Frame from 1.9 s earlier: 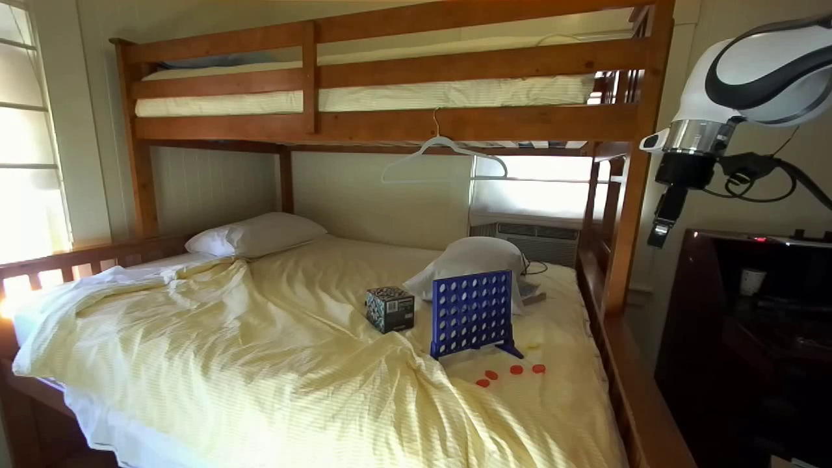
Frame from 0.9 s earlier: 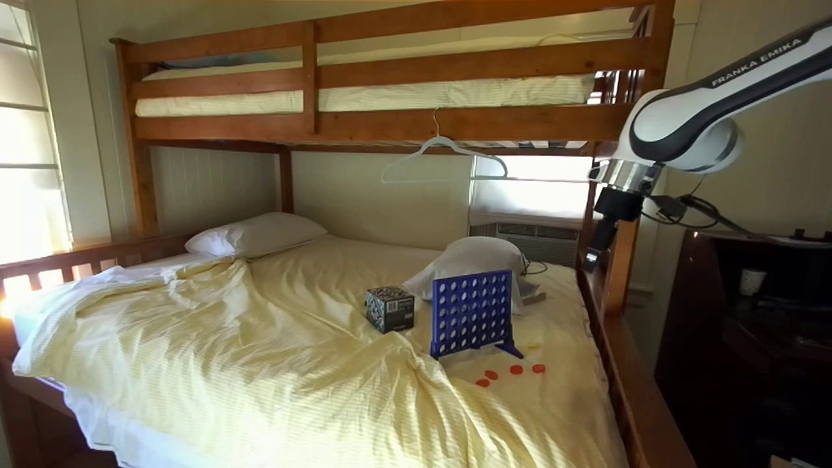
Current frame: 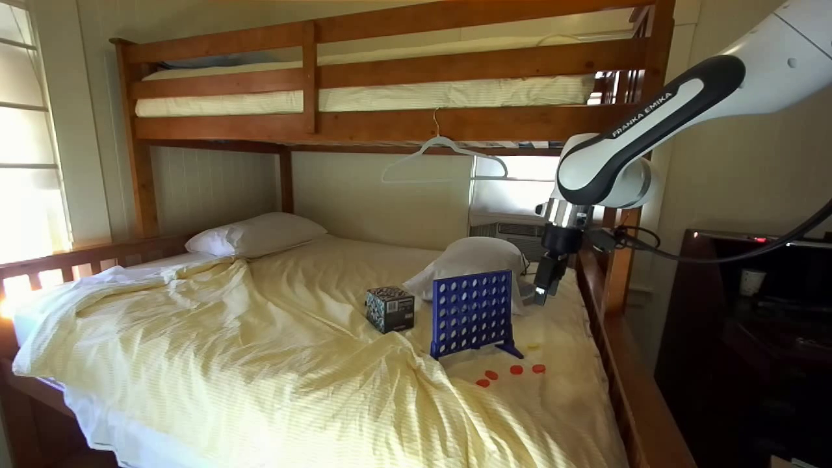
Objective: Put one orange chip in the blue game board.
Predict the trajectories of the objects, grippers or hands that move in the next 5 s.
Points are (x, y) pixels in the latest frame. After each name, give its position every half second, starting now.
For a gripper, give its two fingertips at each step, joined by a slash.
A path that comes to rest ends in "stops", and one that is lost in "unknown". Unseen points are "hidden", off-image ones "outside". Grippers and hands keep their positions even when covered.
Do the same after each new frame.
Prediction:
gripper: (551, 294)/(540, 303) (534, 315)/(518, 322) (511, 327)/(491, 333) (501, 341)/(479, 347) (500, 345)/(478, 351) (499, 357)/(474, 362) (499, 365)/(474, 373) (496, 372)/(479, 377) (491, 375)/(485, 377) (492, 375)/(486, 377) (501, 374)/(482, 380)

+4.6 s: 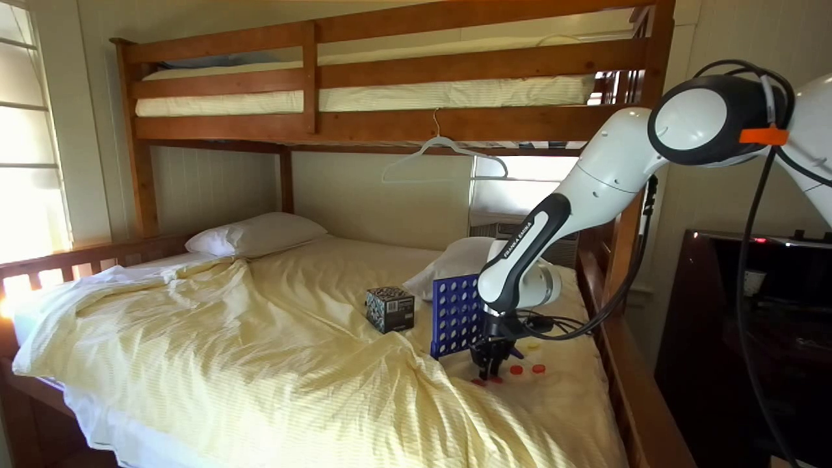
orange chip: (495, 378) (495, 378) (495, 378) (495, 378) (494, 378) (493, 373) (498, 350) (505, 322) (511, 296) (511, 282) (511, 269)
gripper: (494, 375)/(484, 378) (503, 374)/(481, 381) (506, 375)/(482, 384) (499, 379)/(488, 383) (498, 378)/(489, 381) (496, 373)/(486, 375) (501, 355)/(491, 357) (511, 327)/(501, 328) (510, 289)/(500, 289) (513, 260)/(503, 259) (513, 255)/(503, 254)

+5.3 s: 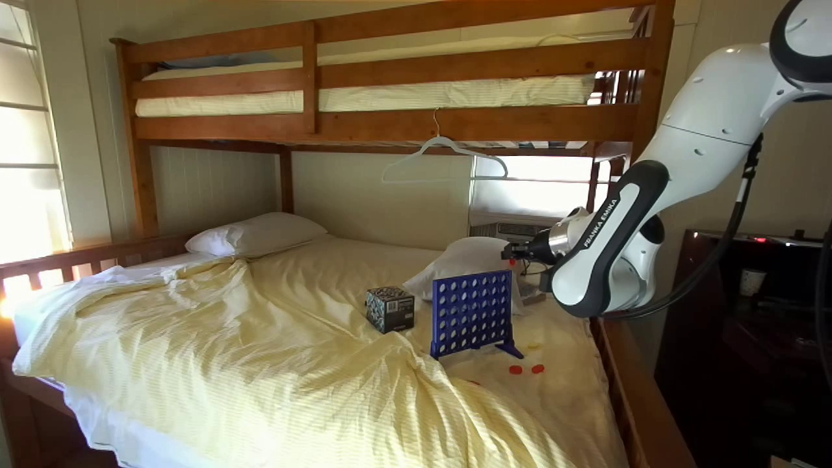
orange chip: (511, 261) (503, 260) (496, 259) (494, 259) (491, 263) hidden hidden hidden hidden hidden hidden
gripper: (512, 257)/(502, 256) (504, 255)/(495, 255) (496, 254)/(487, 254) (495, 255)/(485, 254) (492, 259)/(482, 258) (488, 261)/(478, 260) (481, 261)/(471, 261) (479, 263)/(468, 263) stops

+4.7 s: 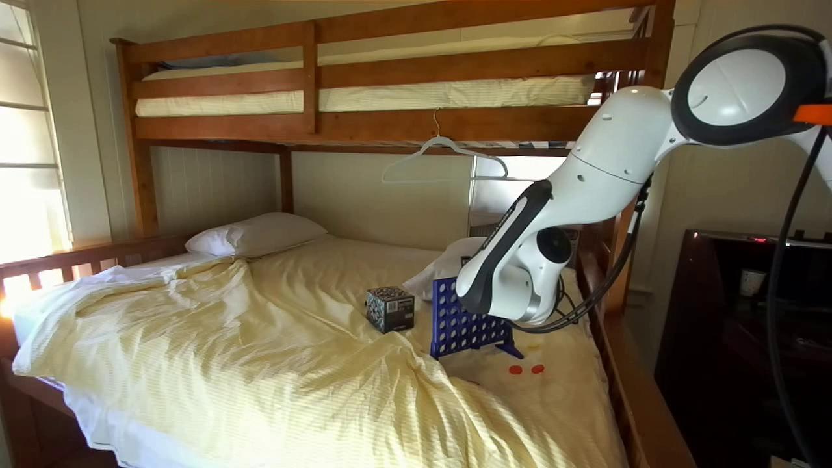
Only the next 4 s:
gripper: (477, 265)/(466, 265) (475, 268)/(464, 268) (475, 268)/(464, 269) (482, 268)/(458, 271) (487, 262)/(456, 264) (498, 251)/(468, 250) (521, 255)/(490, 253) (539, 259)/(508, 255) (547, 263)/(518, 261)

